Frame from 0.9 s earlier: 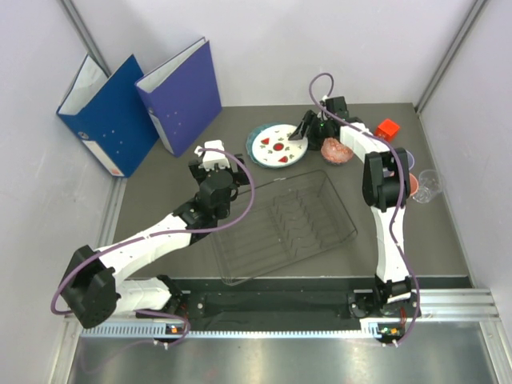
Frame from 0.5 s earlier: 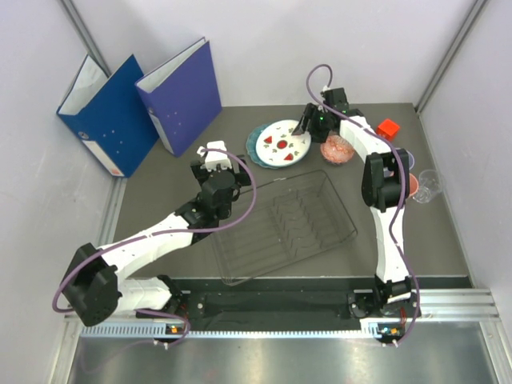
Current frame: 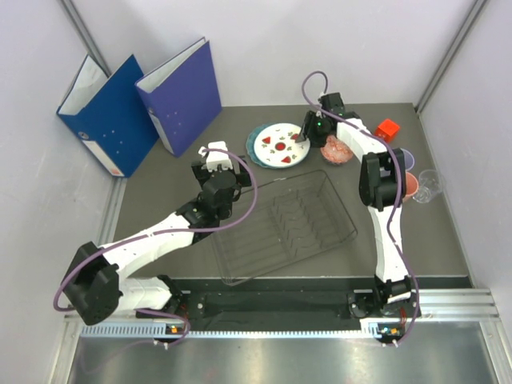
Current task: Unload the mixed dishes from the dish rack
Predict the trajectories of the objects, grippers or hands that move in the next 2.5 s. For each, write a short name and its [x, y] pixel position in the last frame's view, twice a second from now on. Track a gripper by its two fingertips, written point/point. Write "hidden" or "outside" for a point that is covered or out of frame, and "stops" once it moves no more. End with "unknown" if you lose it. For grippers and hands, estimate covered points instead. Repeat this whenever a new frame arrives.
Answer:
robot's left gripper: [213, 168]/[242, 164] [213, 169]/[242, 165] [213, 169]/[242, 166] [214, 170]/[243, 167] [223, 168]/[252, 168] [222, 180]/[250, 178]
robot's right gripper: [296, 142]/[305, 146] [291, 141]/[304, 145] [294, 140]/[307, 145] [300, 112]/[313, 118] [300, 132]/[318, 133] [311, 163]/[330, 164]

